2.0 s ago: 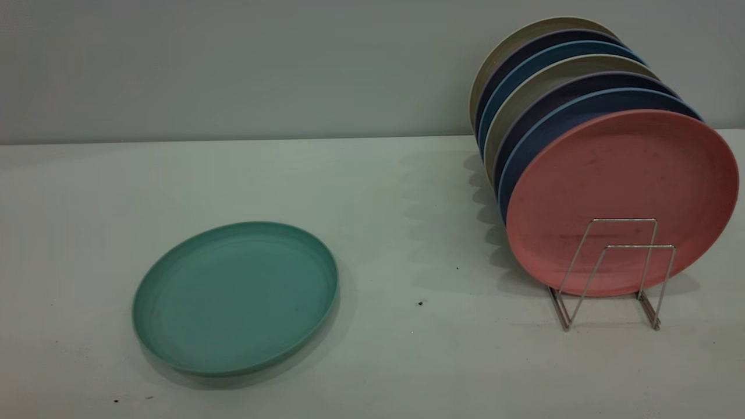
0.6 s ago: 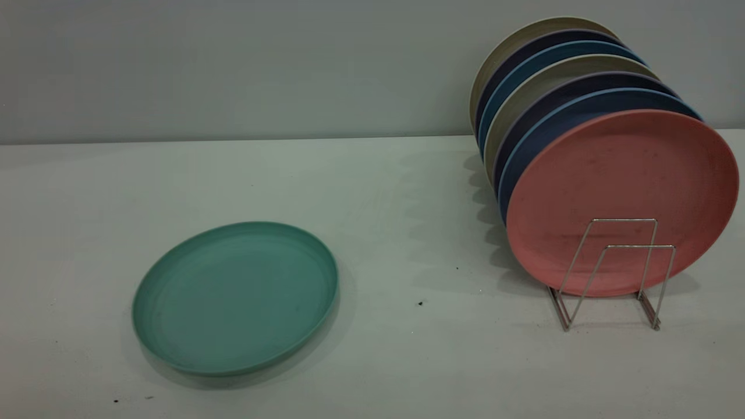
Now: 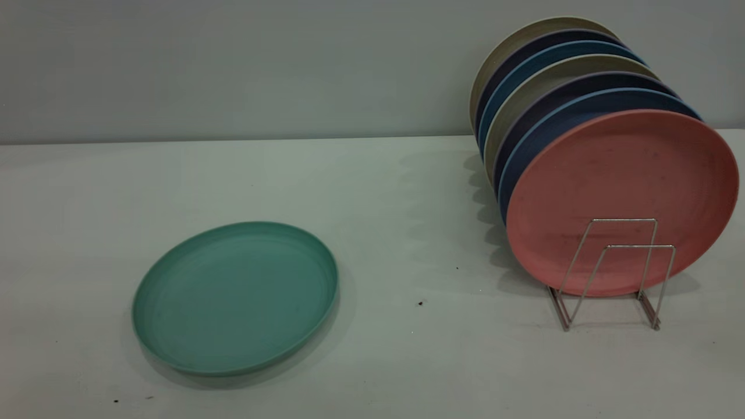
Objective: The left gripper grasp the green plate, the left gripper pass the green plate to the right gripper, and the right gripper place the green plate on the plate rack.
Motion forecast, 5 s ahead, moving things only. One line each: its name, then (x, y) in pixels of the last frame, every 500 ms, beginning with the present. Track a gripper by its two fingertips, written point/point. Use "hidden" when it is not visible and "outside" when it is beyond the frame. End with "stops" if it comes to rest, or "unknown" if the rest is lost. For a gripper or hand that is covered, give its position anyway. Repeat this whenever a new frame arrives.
green plate: (235, 298) (235, 298) (235, 298) (235, 298) (236, 298) (237, 298) (236, 291) (259, 263) (301, 241) (340, 240) (338, 236)
robot's left gripper: outside outside (64, 183)/(113, 178) (110, 244)/(150, 242) (130, 295)/(169, 291) (161, 296)/(182, 291) (172, 284)/(174, 284) (190, 218)/(191, 218) (238, 194)/(239, 194) (276, 199)/(276, 200) (282, 191)/(285, 191)
robot's right gripper: outside outside (500, 115)/(545, 112) (398, 160)/(441, 167) (383, 174)/(425, 185) (384, 179)/(425, 188) (386, 179)/(427, 188) (422, 178)/(460, 190) (397, 182)/(432, 197) (400, 193)/(427, 204) (417, 199)/(424, 201)

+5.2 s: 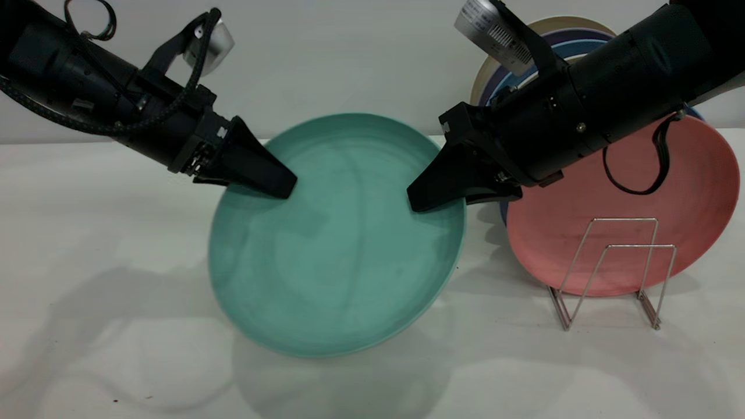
green plate: (338, 235) (346, 228) (432, 166) (537, 125) (619, 121) (629, 138) (630, 162) (631, 187) (632, 212) (632, 228) (632, 228)
robot's left gripper: (283, 190)/(293, 188) (252, 167)/(271, 168) (177, 96)/(195, 94) (166, 88)/(185, 85) (166, 88)/(185, 85) (166, 88)/(185, 85) (166, 88)/(185, 85) (166, 88)/(185, 85) (166, 88)/(185, 85) (139, 84)/(163, 71) outside
robot's right gripper: (414, 199)/(420, 201) (423, 184)/(426, 184) (461, 105)/(463, 102) outside (663, 25)/(663, 19) (681, 60)/(681, 54) (663, 98)/(664, 92) (655, 109)/(661, 78) (638, 117)/(643, 80) (668, 43)/(675, 14) outside

